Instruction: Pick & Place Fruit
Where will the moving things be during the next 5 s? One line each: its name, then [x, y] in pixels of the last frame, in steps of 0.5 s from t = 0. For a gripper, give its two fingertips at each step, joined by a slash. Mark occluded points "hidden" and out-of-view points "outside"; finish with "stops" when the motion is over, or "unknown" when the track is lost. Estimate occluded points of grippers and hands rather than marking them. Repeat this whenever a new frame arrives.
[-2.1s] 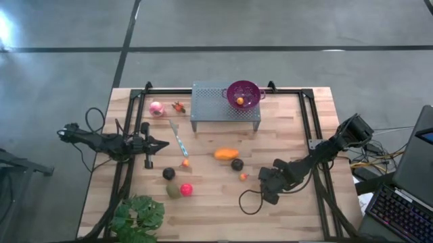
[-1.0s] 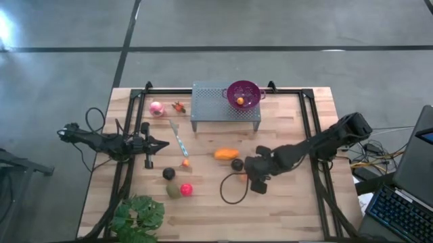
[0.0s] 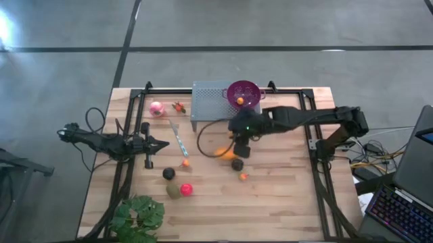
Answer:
red strawberry: [231, 134] [232, 113] [236, 100] [239, 92] [240, 91] [241, 93] [243, 95] [242, 97] hidden hidden hidden
robot's right gripper: [230, 137]/[231, 131] [230, 117]/[232, 112] [234, 105]/[236, 100] [236, 95]/[239, 91] [235, 95]/[238, 91] [238, 97]/[241, 94] [240, 99]/[243, 95] [239, 99]/[243, 94] [237, 96]/[242, 90] [238, 93]/[243, 87] [238, 96]/[241, 91]

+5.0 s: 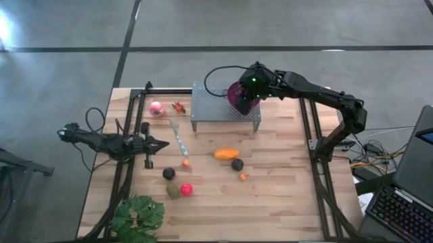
robot's right gripper: [238, 96]/[241, 92] [241, 105]/[242, 102] [247, 122]/[247, 121] [250, 146]/[251, 144] [259, 168]/[260, 164] [246, 179]/[248, 170] [239, 175]/[244, 161] [235, 175]/[241, 161] [233, 173]/[239, 161] [232, 174]/[239, 161] [228, 174]/[235, 161]

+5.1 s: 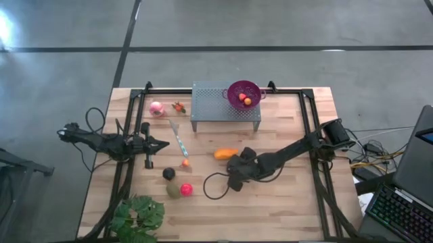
dark round fruit: hidden hidden hidden hidden [234, 169] [232, 167] [234, 134] [238, 102] [242, 93] [240, 94] [239, 96]
robot's right gripper: [228, 174]/[235, 161] [229, 172]/[235, 160] [230, 169]/[237, 159] [231, 171]/[237, 162] [230, 174]/[234, 163] [231, 177]/[230, 163] [228, 137]/[232, 123] [233, 105]/[240, 94] [235, 95]/[243, 87] [234, 98]/[242, 90] [237, 96]/[243, 88]

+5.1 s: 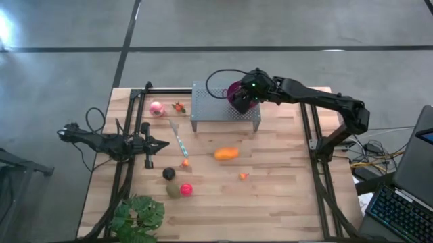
robot's left gripper: [170, 144]/[170, 145] [170, 144]/[170, 145] [170, 144]/[170, 145] [170, 144]/[170, 145] [170, 144]/[170, 145] [170, 144]/[170, 145] [170, 144]/[170, 145] [170, 144]/[170, 145] [170, 144]/[170, 145] [169, 142]/[169, 143] [164, 130]/[164, 131]
robot's right gripper: [238, 95]/[244, 88] [243, 95]/[249, 89] [258, 110]/[260, 107] [275, 125]/[275, 125] [285, 117]/[286, 115] [287, 117]/[289, 113] [290, 117]/[293, 111] [289, 118]/[292, 110] stops

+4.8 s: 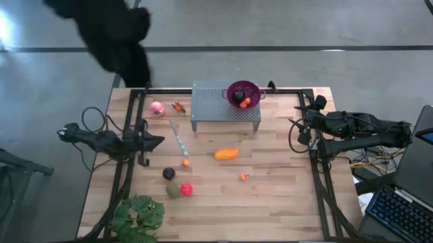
robot's left gripper: [166, 139]/[166, 139] [156, 116]/[159, 120] [152, 107]/[158, 113] [152, 99]/[164, 106] [152, 99]/[164, 103] [152, 105]/[163, 110] [152, 109]/[163, 113] [152, 110]/[163, 113] [152, 110]/[163, 113] [153, 110]/[161, 112] [155, 110]/[159, 112]

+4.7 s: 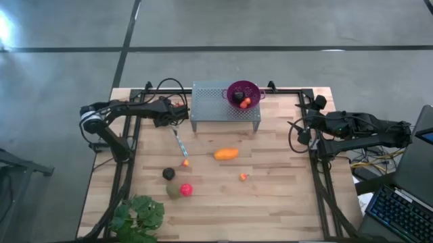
pink apple: hidden hidden hidden hidden hidden hidden hidden [168, 126] [175, 135] [183, 143] [182, 148]
robot's left gripper: [154, 110]/[160, 112] [156, 111]/[158, 112] [157, 111]/[157, 111] [156, 111]/[156, 111] [156, 110]/[156, 110] [157, 112]/[157, 112] [161, 119]/[161, 119] [163, 125]/[163, 125] [167, 133]/[167, 133] [175, 140]/[175, 140] [182, 151]/[182, 151]
robot's right gripper: [287, 122]/[294, 106] [287, 121]/[294, 106] [288, 121]/[294, 107] [288, 120]/[294, 108] [288, 119]/[293, 109] [288, 119]/[293, 109] [288, 120]/[294, 107] [289, 121]/[292, 106] [282, 132]/[285, 115] [273, 137]/[275, 124] [261, 147]/[263, 136]

